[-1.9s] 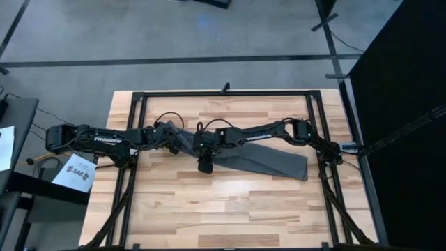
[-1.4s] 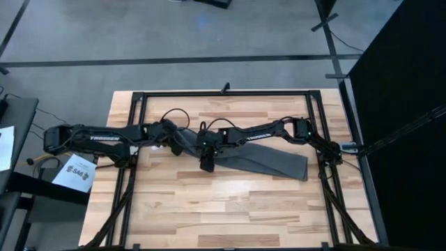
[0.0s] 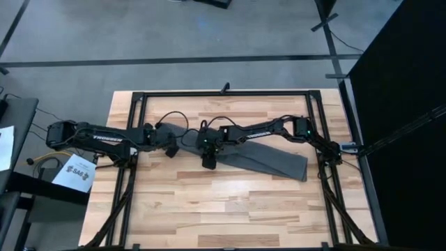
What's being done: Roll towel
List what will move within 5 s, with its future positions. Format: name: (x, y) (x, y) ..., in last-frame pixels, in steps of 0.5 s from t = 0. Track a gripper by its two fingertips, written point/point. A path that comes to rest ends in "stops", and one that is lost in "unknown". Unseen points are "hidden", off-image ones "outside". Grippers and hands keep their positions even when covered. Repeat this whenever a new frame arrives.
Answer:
left gripper: (170, 134)/(169, 137) (170, 132)/(169, 136) (174, 131)/(171, 137) (181, 131)/(176, 140) (181, 132)/(177, 141) (180, 133)/(176, 140) (178, 133)/(176, 139) (178, 133)/(176, 139) (178, 133)/(176, 139) (182, 135)/(179, 140) (189, 138)/(186, 142)
right gripper: (200, 142)/(199, 149) (214, 143)/(213, 151) (233, 148)/(233, 156) (246, 152)/(245, 160) (247, 153)/(246, 160) (246, 152)/(246, 157) (247, 152)/(247, 156) (250, 155)/(250, 160) (252, 159)/(254, 163) (259, 159)/(259, 164) (267, 158)/(266, 162)

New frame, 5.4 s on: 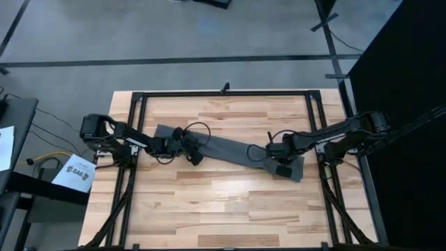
right gripper: (274, 157)/(272, 161) (276, 149)/(274, 155) (279, 148)/(277, 154) (280, 158)/(280, 164) (280, 161)/(281, 166) (279, 157)/(280, 162) (278, 152)/(280, 156) (280, 154)/(281, 159) (280, 154)/(281, 158) (279, 149)/(279, 153) (279, 145)/(279, 149)

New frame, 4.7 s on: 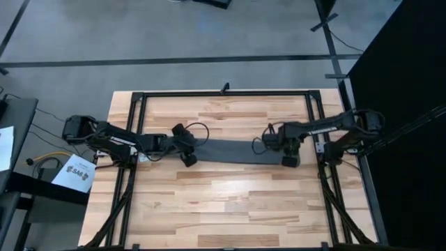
left gripper: (192, 144)/(190, 147) (194, 145)/(193, 148) (196, 145)/(194, 149) (195, 145)/(193, 149) (194, 146)/(193, 149) (194, 145)/(193, 149) (194, 145)/(193, 148) (192, 143)/(190, 147) (181, 140)/(178, 145) (174, 136)/(173, 141) (175, 139)/(174, 142)
right gripper: (279, 147)/(279, 151) (279, 144)/(279, 148) (273, 141)/(273, 146) (241, 140)/(239, 149) (222, 141)/(219, 150) (223, 142)/(221, 148) (224, 143)/(222, 146) (227, 141)/(226, 144) (229, 141)/(228, 143) (228, 144)/(227, 146) (230, 144)/(229, 147)

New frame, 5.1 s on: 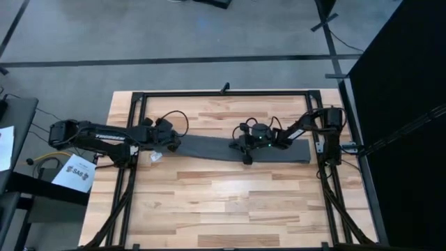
gray towel: (233, 149) (233, 148) (233, 145) (231, 137) (230, 137) (230, 137) (229, 137) (229, 137) stops
left gripper: (176, 139)/(174, 143) (174, 145)/(172, 148) (176, 149)/(174, 153) (178, 161)/(176, 165) (175, 161)/(173, 165) (173, 161)/(170, 165) (172, 161)/(169, 167) (168, 167)/(163, 173) (167, 174)/(160, 181) stops
right gripper: (230, 144)/(229, 147) (233, 148)/(231, 153) (239, 142)/(237, 147) (237, 133)/(236, 139) (233, 140)/(231, 148) (228, 148)/(226, 158) (206, 154)/(203, 165) (185, 155)/(183, 166) (185, 155)/(183, 166) (187, 152)/(185, 161) (189, 150)/(188, 155)

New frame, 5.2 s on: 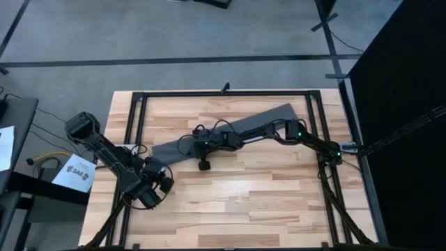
gray towel: (225, 137) (228, 144) (231, 151) stops
left gripper: (165, 174)/(159, 181) (169, 182)/(166, 188) (172, 189)/(173, 195) stops
right gripper: (190, 149)/(190, 153) (195, 161)/(196, 164) (201, 172)/(203, 176) (202, 175)/(204, 179) (198, 178)/(201, 184) (184, 183)/(188, 192) (178, 186)/(183, 194) (173, 188)/(177, 197) (169, 190)/(174, 198) (169, 190)/(174, 198) (173, 187)/(177, 195)

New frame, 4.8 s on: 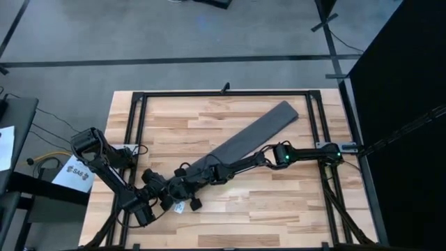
gray towel: (230, 152) (227, 153) (226, 153) (224, 153) (223, 153) (222, 157) (220, 160) (221, 164) (224, 169) stops
left gripper: (170, 189)/(172, 193) (167, 189)/(169, 194) (165, 191)/(167, 196) (164, 194)/(166, 199) (164, 197)/(166, 202) (164, 196)/(166, 200) (164, 194)/(166, 198) (162, 193)/(164, 197) (159, 193)/(161, 197) (164, 188)/(166, 192) (163, 176)/(165, 180)
right gripper: (169, 190)/(174, 198) (178, 183)/(182, 191) (187, 176)/(190, 184) (197, 169)/(200, 177) (208, 162)/(210, 169) (223, 156)/(225, 163) (239, 151)/(240, 157) (250, 150)/(251, 156) (257, 154)/(257, 159) (263, 149)/(264, 154) (266, 157)/(266, 162)

